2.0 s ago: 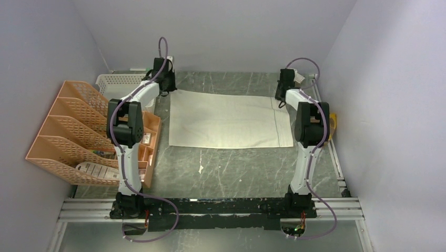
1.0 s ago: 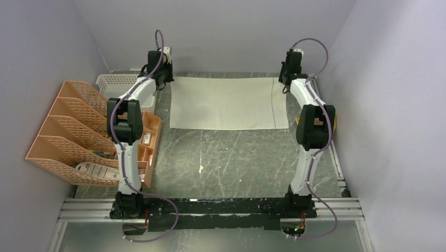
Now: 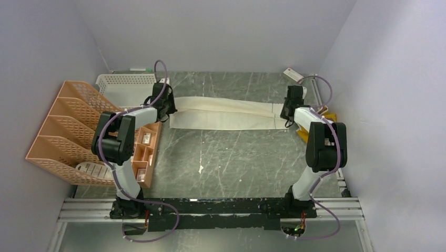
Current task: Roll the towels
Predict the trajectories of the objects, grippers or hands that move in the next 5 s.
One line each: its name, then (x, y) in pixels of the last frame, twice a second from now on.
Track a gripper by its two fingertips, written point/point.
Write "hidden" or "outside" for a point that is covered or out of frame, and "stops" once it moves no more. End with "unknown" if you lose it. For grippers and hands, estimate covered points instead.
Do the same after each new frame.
robot's left gripper: (173, 108)/(173, 108) (168, 109)/(168, 109) (169, 117)/(169, 117) (169, 118)/(169, 118) (167, 116)/(167, 116) (168, 119)/(168, 119) (163, 118)/(178, 113) (165, 101)/(181, 98) (166, 112)/(180, 108) (164, 107)/(179, 103) (163, 102)/(176, 98)
robot's right gripper: (286, 116)/(287, 116) (290, 120)/(290, 120) (291, 122)/(292, 123) (291, 127)/(292, 127) (291, 126)/(292, 126) (291, 127)/(292, 128) (293, 122)/(301, 127) (281, 101)/(292, 106) (286, 109)/(295, 116) (283, 115)/(290, 120) (281, 115)/(286, 118)

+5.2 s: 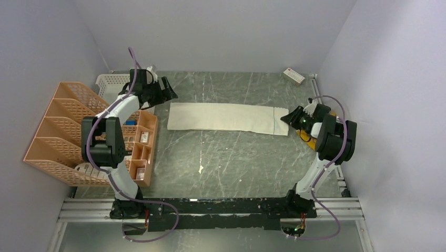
white towel: (229, 118) (246, 115) (249, 114) (232, 115) (225, 115) (224, 115) (224, 115) (224, 115) (224, 115) (231, 122) (237, 129)
robot's left gripper: (163, 102)/(177, 97) (160, 100)/(174, 95) (159, 99)/(173, 95) (153, 100)/(168, 95) (154, 105)/(167, 100) (154, 106)/(167, 101) (160, 114)/(173, 109) (194, 122)/(207, 119) (193, 118)/(206, 114) (183, 112)/(196, 107) (188, 122)/(202, 119)
robot's right gripper: (281, 118)/(283, 120) (296, 112)/(297, 112) (291, 96)/(292, 96) (230, 101)/(231, 101) (204, 114)/(205, 114) (196, 110)/(203, 108) (223, 87)/(238, 88) (254, 111)/(264, 116) (246, 110)/(253, 112) (250, 119)/(250, 120) (259, 143)/(260, 144)

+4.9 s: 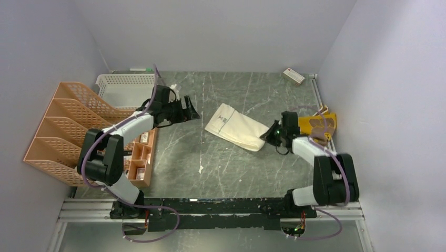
white towel: (238, 128) (231, 135) (227, 135) (227, 135) (226, 136) (226, 136) stops
robot's left gripper: (186, 120)/(199, 117) (204, 138)/(217, 135) (214, 137)/(226, 132) (214, 127)/(224, 122) (200, 119)/(214, 116) (176, 127)/(189, 120) (177, 138)/(189, 132) (177, 141)/(189, 135) (189, 148)/(202, 147) (192, 149)/(206, 152) (208, 139)/(217, 151)
robot's right gripper: (261, 138)/(262, 138) (242, 157)/(242, 158) (229, 159)/(230, 160) (231, 158)/(231, 159) (216, 150)/(229, 165) (221, 166)/(238, 152) (229, 166)/(230, 146) (228, 164)/(228, 160) (224, 149)/(224, 148) (226, 148)/(226, 147) (228, 143)/(229, 143)

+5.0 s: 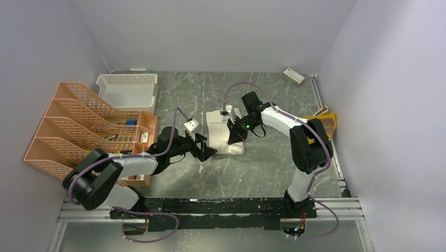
robot's left gripper: (207, 139)/(217, 150) (221, 137)/(226, 149) (218, 147)/(220, 152) (219, 148)/(219, 148) (219, 149)/(219, 149) (217, 153)/(217, 153) (211, 151)/(211, 151) stops
robot's right gripper: (228, 143)/(229, 143) (228, 143)/(229, 142) (229, 142)/(229, 141) (229, 142)/(236, 128) (222, 141)/(233, 121) (231, 134)/(235, 114) (236, 167)/(236, 147) (231, 161)/(233, 145) (228, 160)/(228, 155) (233, 147)/(233, 146) (232, 150)/(233, 149)

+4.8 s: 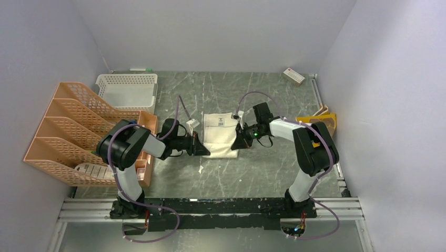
robot's left gripper: (209, 153)/(209, 153) (203, 146)/(209, 148) (200, 143)/(209, 145) (216, 139)/(219, 140) (218, 148)/(218, 148) (219, 146)/(219, 146) (220, 146)/(220, 146) (219, 147)/(219, 147) (217, 146)/(217, 146) (197, 116)/(204, 117) (192, 131)/(199, 132)
robot's right gripper: (232, 148)/(232, 147) (234, 150)/(235, 148) (233, 150)/(235, 148) (233, 150)/(235, 148) (230, 152)/(236, 146) (231, 134)/(247, 119) (230, 159)/(238, 140) (227, 155)/(228, 142) (225, 149)/(225, 148) (216, 145)/(217, 144) (219, 139)/(219, 138)

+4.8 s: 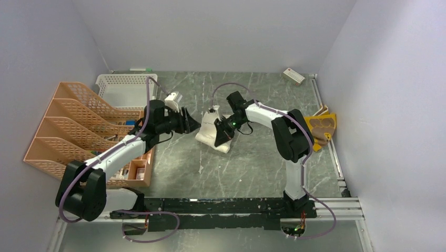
robot's left gripper: (193, 123)/(200, 124) (198, 132)/(205, 133) (206, 132)/(212, 133) (207, 130)/(213, 130) (206, 130)/(212, 130) (208, 130)/(214, 129) (209, 129)/(214, 129) (208, 129)/(213, 128) (185, 107)/(191, 106) (188, 127)/(194, 127) (196, 135)/(202, 135)
robot's right gripper: (216, 145)/(216, 144) (219, 135)/(219, 135) (219, 138)/(219, 138) (221, 134)/(223, 133) (219, 131)/(232, 114) (218, 153)/(222, 133) (220, 141)/(223, 125) (223, 135)/(224, 132) (219, 137)/(220, 135) (208, 144)/(209, 143) (208, 140)/(209, 140)

